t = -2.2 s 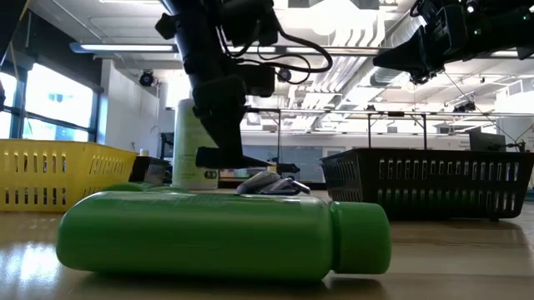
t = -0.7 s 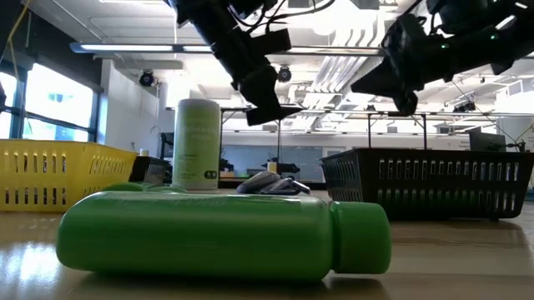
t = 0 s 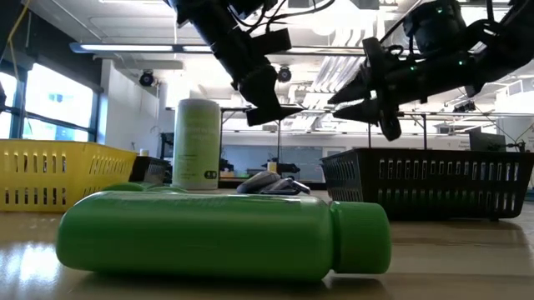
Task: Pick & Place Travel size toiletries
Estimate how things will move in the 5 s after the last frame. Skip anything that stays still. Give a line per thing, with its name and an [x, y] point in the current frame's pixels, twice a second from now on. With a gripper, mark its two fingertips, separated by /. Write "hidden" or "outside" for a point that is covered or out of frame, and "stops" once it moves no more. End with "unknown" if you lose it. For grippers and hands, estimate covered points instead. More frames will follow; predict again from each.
robot's left gripper: [279, 113]/[282, 118] [279, 113]/[282, 118] [280, 114]/[284, 118] [280, 115]/[283, 119] [276, 117]/[280, 122] [276, 118]/[280, 122] [278, 117]/[281, 121] [278, 116]/[281, 121] [282, 111]/[288, 117] [284, 108]/[293, 114] [280, 119]/[288, 123]
robot's right gripper: [326, 103]/[330, 114] [315, 92]/[321, 116] [291, 93]/[296, 118] [290, 100]/[294, 115] [292, 106]/[293, 110] stops

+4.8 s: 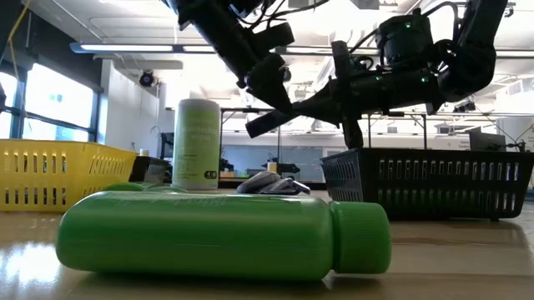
dark toiletry tube: [271, 120] [273, 121] [282, 115] [292, 109] [326, 97] [372, 125] [386, 145] [388, 152] [388, 152] [388, 152] [397, 162]
robot's left gripper: [284, 111]/[293, 116] [274, 100]/[282, 100] [237, 84]/[244, 78] [206, 79]/[210, 70] [197, 79]/[200, 69] [195, 84]/[198, 74] stops
robot's right gripper: [293, 109]/[293, 109] [293, 110]/[293, 110] [292, 104]/[292, 104] [306, 95]/[306, 95] [346, 70]/[346, 70] [391, 104]/[391, 105] [396, 128]/[396, 128] [394, 135]/[394, 135] stops

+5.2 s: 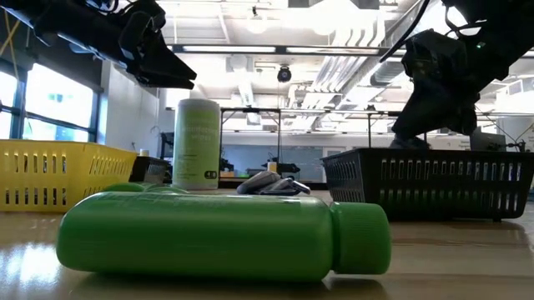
robot's left gripper: [194, 86]/[197, 77] [195, 85]/[197, 77] [195, 85]/[197, 77] [196, 82]/[199, 73] [194, 86]/[197, 77] [194, 85]/[197, 77] [198, 76]/[202, 66] [198, 78]/[203, 67] [197, 79]/[202, 68] stops
robot's right gripper: [392, 133]/[395, 138] [396, 120]/[397, 128] [363, 85]/[364, 90] [351, 95]/[354, 99] [347, 91]/[350, 94] [346, 91]/[348, 94] [346, 90]/[348, 93] [345, 87]/[347, 90] [347, 93]/[349, 96] stops

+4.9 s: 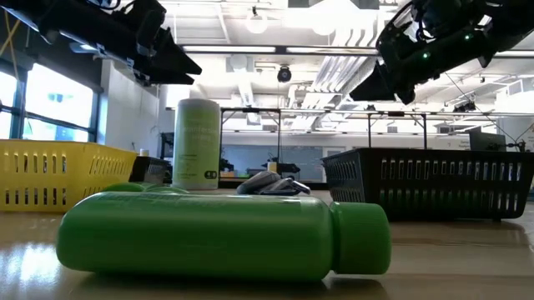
robot's left gripper: [195, 81]/[202, 71] [194, 85]/[203, 78] [194, 91]/[204, 82] [210, 104]/[222, 96] [224, 109]/[238, 100] [234, 123]/[250, 117] [248, 130]/[265, 127] [255, 140]/[273, 138] [258, 138]/[276, 135] [258, 140]/[276, 138] [252, 173]/[271, 170]
robot's right gripper: [349, 96]/[351, 98] [345, 84]/[347, 86] [344, 78]/[346, 80] [342, 64]/[343, 65] [350, 83]/[350, 83] stops

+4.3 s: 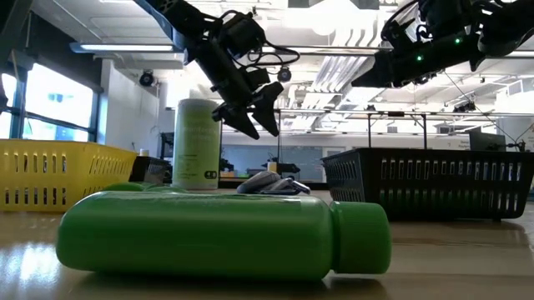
grey toiletry bottle: [259, 182] [257, 183] [255, 183] [252, 183] [250, 184] [250, 184] [249, 184] [249, 184] [239, 167] [221, 137] [189, 101]
robot's left gripper: [258, 138]/[276, 135] [255, 157]/[274, 155] [253, 177]/[272, 174] [247, 185]/[265, 182] [247, 192]/[266, 190] [248, 192]/[263, 191] [249, 192]/[264, 190] [249, 192]/[264, 191] [252, 180]/[266, 177] [223, 147]/[235, 144] [193, 112]/[201, 109]

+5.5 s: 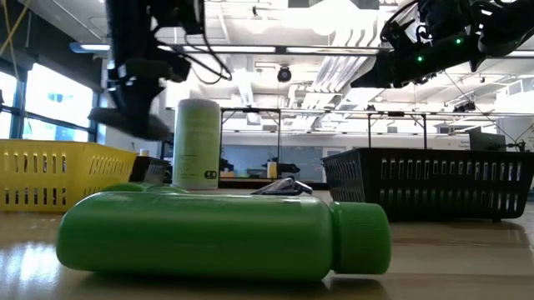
grey toiletry bottle: [130, 122] [88, 136] [84, 141] [78, 142] hidden hidden hidden hidden hidden hidden hidden
robot's left gripper: [135, 133]/[142, 136] [96, 147]/[101, 153] [92, 153]/[99, 161] [88, 154]/[94, 161] [87, 154]/[94, 162] [128, 131]/[134, 135] [171, 126]/[175, 125] [221, 115]/[225, 113] [234, 106]/[238, 106] [243, 100]/[248, 99] [247, 100]/[252, 99]

